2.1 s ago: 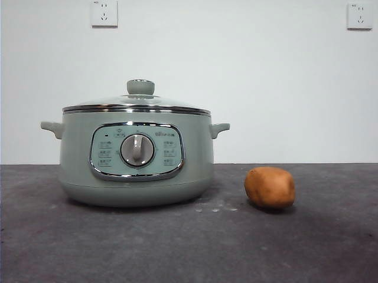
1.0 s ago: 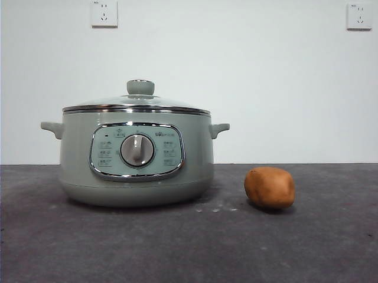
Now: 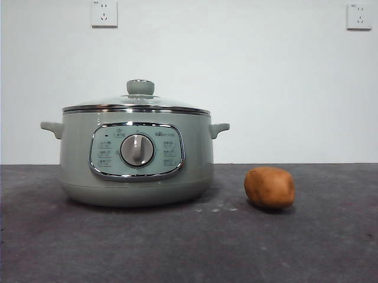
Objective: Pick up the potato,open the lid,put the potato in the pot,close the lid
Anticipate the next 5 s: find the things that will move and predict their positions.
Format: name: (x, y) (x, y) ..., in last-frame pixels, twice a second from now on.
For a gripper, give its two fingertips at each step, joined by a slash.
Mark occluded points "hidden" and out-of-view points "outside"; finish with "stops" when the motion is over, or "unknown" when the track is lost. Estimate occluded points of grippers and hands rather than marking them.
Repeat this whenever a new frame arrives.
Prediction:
orange-brown potato: (270, 187) (270, 187) (270, 187) (270, 187) (270, 188) (269, 189) (273, 156) (293, 51) (329, 6) (343, 0) (344, 0)
left black gripper: outside outside outside outside outside outside outside outside (90, 43)/(127, 21) (121, 84)/(159, 75) (123, 92)/(160, 86)
right black gripper: outside outside (292, 65)/(341, 95) (256, 148)/(306, 159) (249, 183)/(298, 187) (253, 191)/(292, 188) (257, 158)/(295, 155) (275, 50)/(314, 54) outside outside outside

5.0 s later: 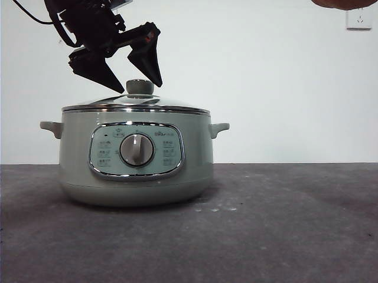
orange-brown potato: (344, 0) (344, 0) (341, 0) (301, 3) (220, 18) (163, 55) (137, 124) hidden hidden hidden hidden
glass pot lid with knob: (136, 101) (136, 101) (130, 83) (91, 43) (35, 28) (10, 27) (0, 12) (0, 14) (2, 19) (16, 28) (64, 51)
left black gripper: (123, 93)/(160, 87) (128, 96)/(157, 93) (124, 74)/(148, 72) (112, 40)/(137, 36) outside outside outside outside outside outside outside
right black gripper: outside outside outside outside (207, 12)/(236, 28) (148, 52)/(176, 65) (121, 134)/(150, 137) (120, 154)/(160, 158) (125, 110)/(166, 118) (145, 31)/(180, 45) outside

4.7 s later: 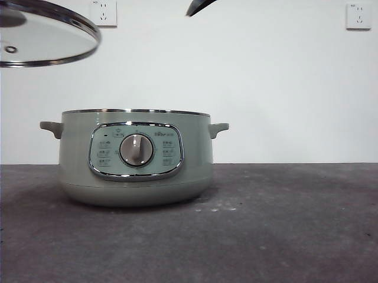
glass pot lid with knob: (25, 32) (90, 63) (133, 90) (136, 100) stops
left black gripper: outside outside (127, 81)/(152, 78) (131, 95)/(155, 93) (130, 96)/(157, 93) (100, 55)/(132, 48) outside outside outside outside outside

